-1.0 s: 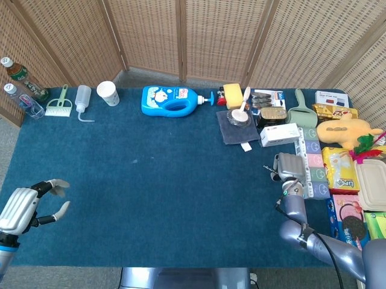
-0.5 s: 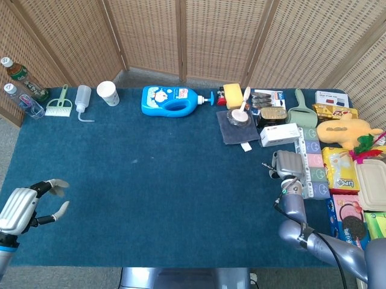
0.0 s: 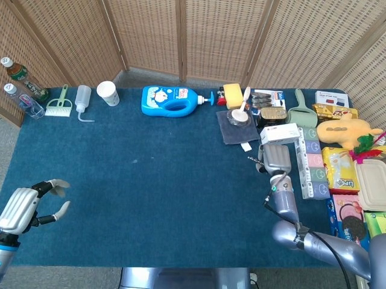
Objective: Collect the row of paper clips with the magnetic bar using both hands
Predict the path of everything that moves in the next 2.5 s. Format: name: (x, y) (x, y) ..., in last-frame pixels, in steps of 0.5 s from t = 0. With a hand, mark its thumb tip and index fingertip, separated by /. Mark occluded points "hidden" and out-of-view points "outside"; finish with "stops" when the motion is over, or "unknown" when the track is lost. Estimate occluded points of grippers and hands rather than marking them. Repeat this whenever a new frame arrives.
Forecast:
thin metal bar with paper clips: (259, 162) (239, 157) (235, 160) stops
left robot hand: (69, 202)/(69, 185) (62, 203)/(62, 186) (58, 203)/(57, 186) (56, 202)/(56, 185) (51, 201)/(48, 183) (44, 203)/(40, 186)
right robot hand: (258, 164)/(261, 156) (238, 157)/(239, 151) (234, 160)/(235, 151) (236, 156)/(237, 140) (260, 154)/(261, 136) (293, 169)/(294, 153)

